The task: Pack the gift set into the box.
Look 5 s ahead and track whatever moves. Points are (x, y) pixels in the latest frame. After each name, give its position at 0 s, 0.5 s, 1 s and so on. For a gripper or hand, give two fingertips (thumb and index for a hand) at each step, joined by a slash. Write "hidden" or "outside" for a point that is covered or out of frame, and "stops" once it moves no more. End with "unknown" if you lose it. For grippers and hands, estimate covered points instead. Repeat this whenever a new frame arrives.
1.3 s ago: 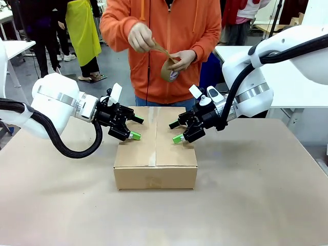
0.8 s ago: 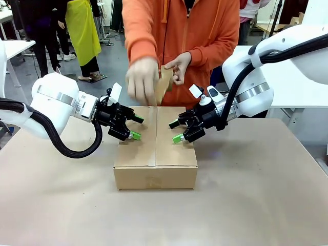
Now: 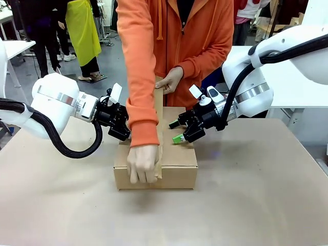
roll of brown packing tape: (158, 89) (156, 91) (156, 92) (156, 93) (156, 94) (157, 94) (158, 99) (165, 103) hidden hidden (207, 113)
hand on the left: (157, 174)/(153, 182) (160, 179)/(149, 188) (172, 167)/(158, 179) (170, 151)/(159, 166) (168, 135)/(160, 152) (169, 115)/(162, 134) (169, 98)/(162, 117) (166, 97)/(162, 108) outside outside outside
hand on the right: (155, 86)/(162, 93) (154, 89)/(161, 95) (154, 90)/(161, 96) (155, 90)/(161, 97) (156, 91)/(161, 98) (158, 90)/(162, 98) (160, 92)/(163, 101) (163, 93)/(170, 102) outside outside (200, 109)/(208, 111)
robot's left gripper: (141, 138)/(144, 122) (141, 138)/(144, 122) (141, 138)/(144, 122) (141, 138)/(144, 122) (141, 138)/(144, 122) (141, 138)/(144, 122) (141, 138)/(144, 122) (141, 138)/(144, 122) (141, 138)/(144, 122) (141, 138)/(144, 122) (113, 117)/(116, 100)
robot's right gripper: (170, 128)/(173, 140) (170, 128)/(173, 140) (170, 128)/(173, 140) (170, 128)/(173, 140) (170, 128)/(173, 140) (170, 128)/(173, 140) (170, 128)/(173, 140) (170, 128)/(173, 140) (170, 128)/(173, 140) (170, 128)/(173, 140) (196, 108)/(200, 122)

